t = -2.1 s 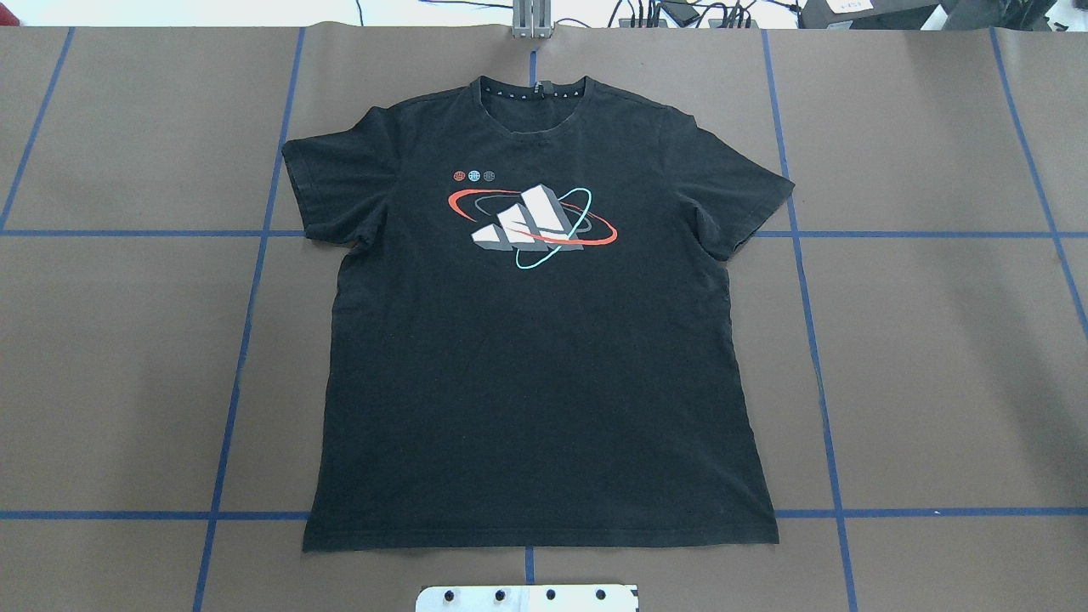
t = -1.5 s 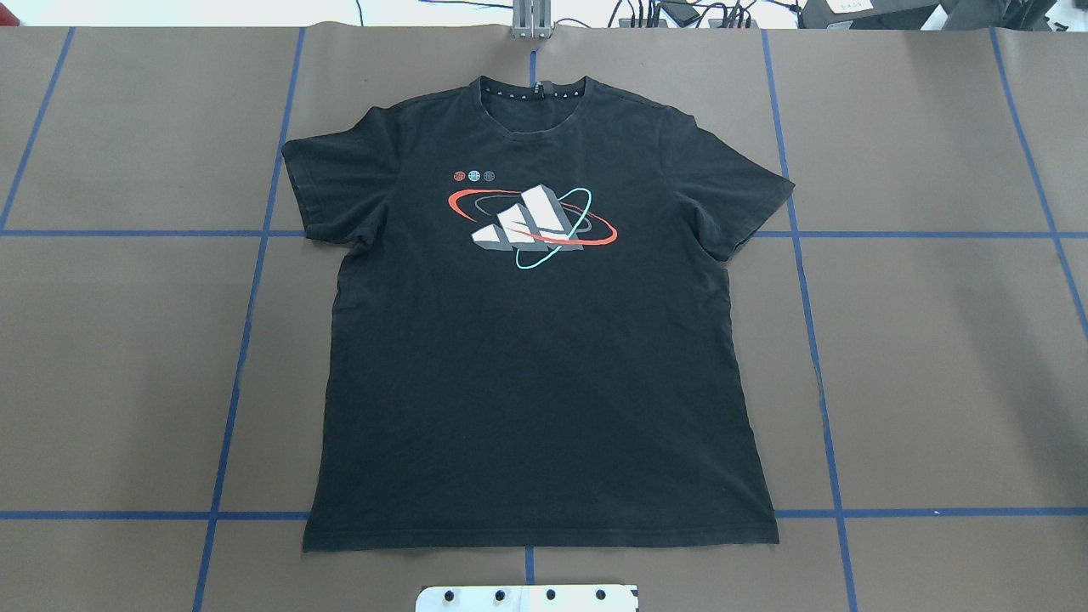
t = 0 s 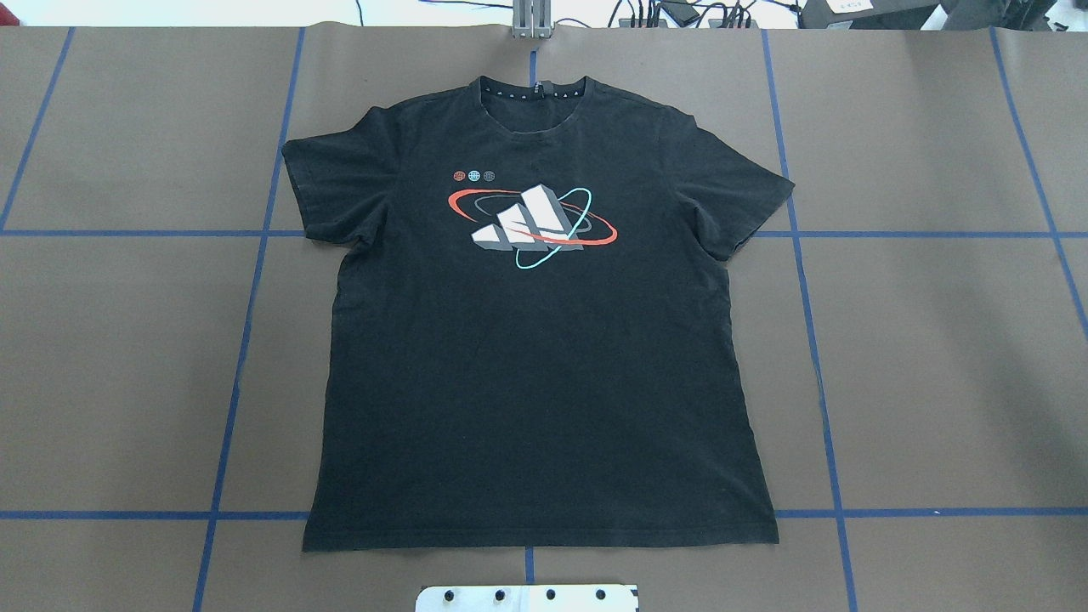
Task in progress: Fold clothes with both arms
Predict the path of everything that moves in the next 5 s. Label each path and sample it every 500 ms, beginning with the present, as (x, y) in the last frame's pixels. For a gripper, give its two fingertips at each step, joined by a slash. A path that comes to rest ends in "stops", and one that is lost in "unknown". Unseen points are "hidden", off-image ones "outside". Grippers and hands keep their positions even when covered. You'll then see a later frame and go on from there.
robot's right gripper: outside (1018, 244)/(1081, 242) (899, 182)/(956, 192) (816, 146)/(864, 164) (784, 161)/(830, 178) (775, 171)/(818, 186) (773, 175)/(811, 188) (770, 174)/(801, 184) (777, 177)/(788, 181) (771, 168)/(771, 168) (700, 151)/(701, 152)

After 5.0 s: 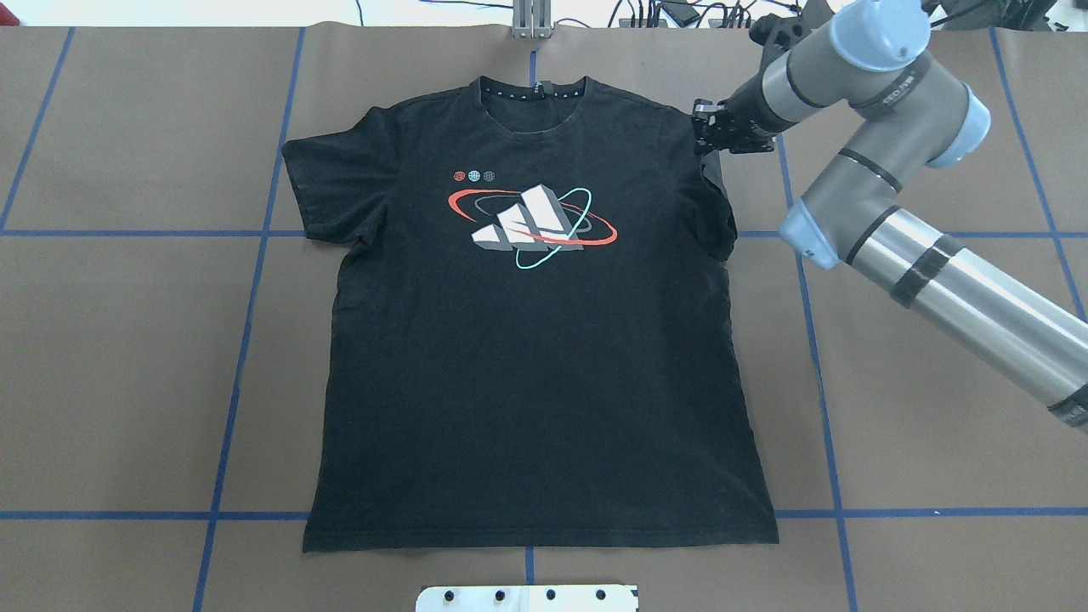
robot's left gripper: outside outside outside (33, 101)/(86, 113) (193, 114)/(235, 126) (247, 125)/(282, 141) (266, 138)/(292, 151) (276, 141)/(298, 152) (284, 146)/(296, 153) (291, 150)/(291, 150) (284, 152)/(284, 152)
robot's right gripper: (704, 151)/(704, 152) (640, 160)/(641, 160) (631, 164)/(636, 166) (596, 151)/(637, 165) (607, 163)/(662, 182) (624, 174)/(680, 194) stops

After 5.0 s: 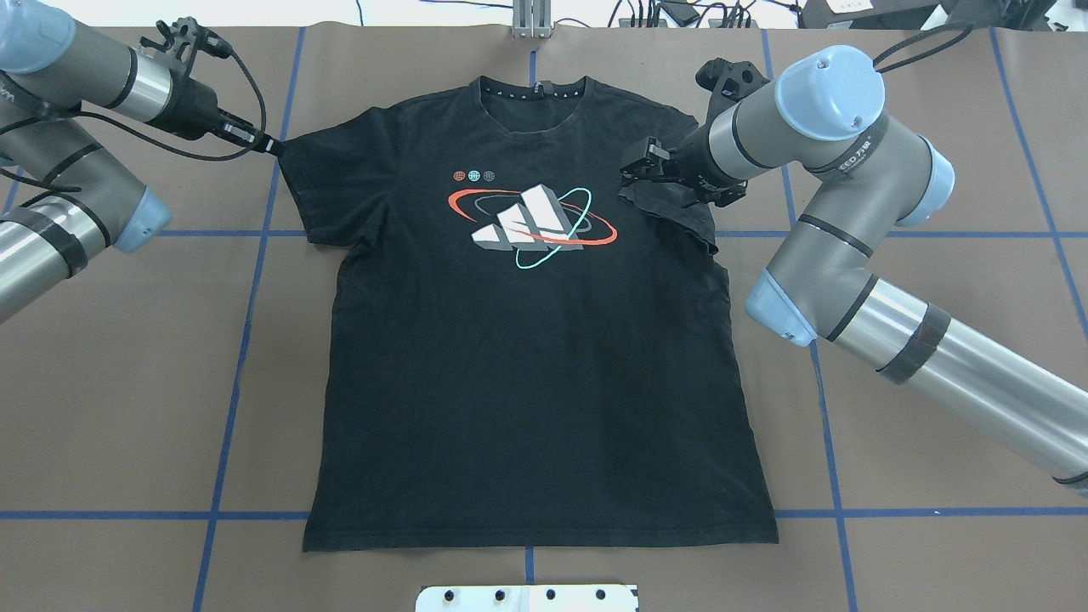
robot's left gripper: (284, 152)/(284, 152) (287, 153)/(287, 153) (334, 139)/(334, 139) (415, 149)/(415, 149) (446, 165)/(447, 165) (439, 166)/(459, 163) (403, 175)/(446, 170) (379, 187)/(421, 182) (366, 196)/(408, 189) stops
robot's right gripper: (626, 182)/(681, 201) (626, 182)/(682, 201) (627, 181)/(682, 201) (629, 184)/(684, 203) (631, 185)/(686, 204) (630, 185)/(685, 205) (658, 222)/(708, 256) (739, 350)/(797, 388) (741, 445)/(793, 486) (743, 496)/(795, 532) (745, 523)/(793, 554)

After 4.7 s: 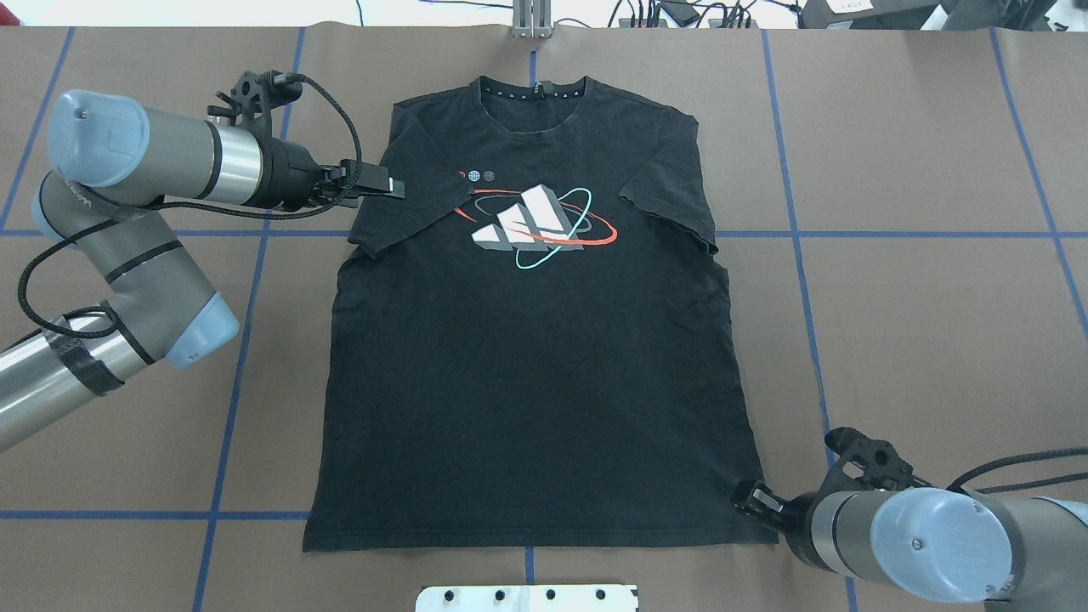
robot's left gripper: (360, 200)/(403, 193) (355, 203)/(398, 196) (348, 207)/(391, 200) (345, 209)/(388, 202) (343, 211)/(386, 204) (345, 227)/(387, 208) (307, 343)/(353, 320) (268, 453)/(318, 428) (288, 536)/(337, 508) (292, 563)/(337, 538) (302, 559)/(330, 543)
robot's right gripper: (744, 507)/(795, 541) (745, 532)/(791, 560) (750, 536)/(791, 561) (755, 539)/(786, 558) (768, 545)/(768, 546) (773, 542)/(773, 542) (768, 550)/(768, 550) (770, 565)/(770, 565) stops

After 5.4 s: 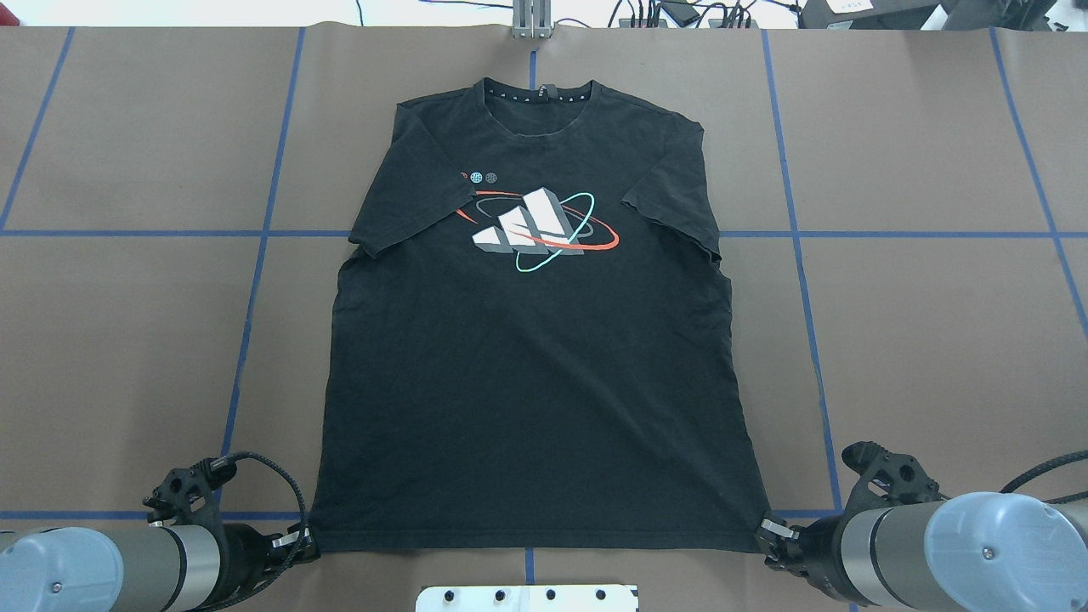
black printed t-shirt: (537, 330) (537, 330) (539, 335) (541, 341) (541, 301) (542, 262) (540, 242) (538, 228) (537, 222) stops
robot's left gripper: (316, 550)/(317, 549) (321, 548)/(322, 547) (307, 558)/(308, 557) (293, 517)/(294, 516) (308, 402)/(309, 402) (315, 293)/(316, 292) (318, 221)/(319, 221) (320, 171)/(320, 171) (338, 147)/(339, 146) stops
robot's right gripper: (772, 559)/(772, 559) (776, 556)/(777, 556) (796, 562)/(796, 562) (810, 517)/(811, 518) (783, 394)/(783, 394) (767, 281)/(768, 282) (767, 193)/(767, 193) (760, 152)/(760, 152) (746, 140)/(746, 140) (732, 136)/(732, 136) (719, 122)/(719, 122)

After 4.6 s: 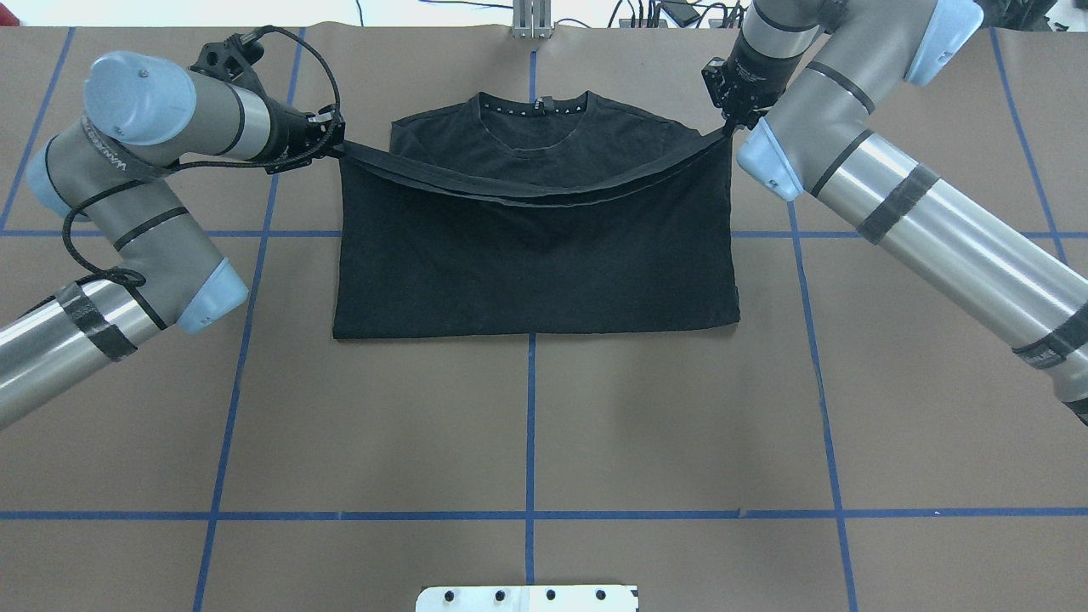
black printed t-shirt: (537, 221) (535, 219) (533, 217) (532, 216) (532, 216) (532, 216) (532, 216) (532, 216) (532, 216) (532, 216) (554, 241)
robot's left gripper: (342, 151)/(342, 150) (336, 154)/(337, 153) (335, 148)/(335, 148) (331, 147)/(346, 138) (324, 144)/(349, 128) (327, 142)/(351, 126) stops
robot's right gripper: (729, 134)/(729, 134) (718, 120)/(718, 121) (714, 121)/(715, 121) (699, 121)/(713, 130) (678, 140)/(705, 160) (699, 224)/(737, 252) (702, 258)/(741, 287) (698, 278)/(737, 306) (705, 287)/(727, 303) (714, 294)/(714, 294) (744, 326)/(745, 327)

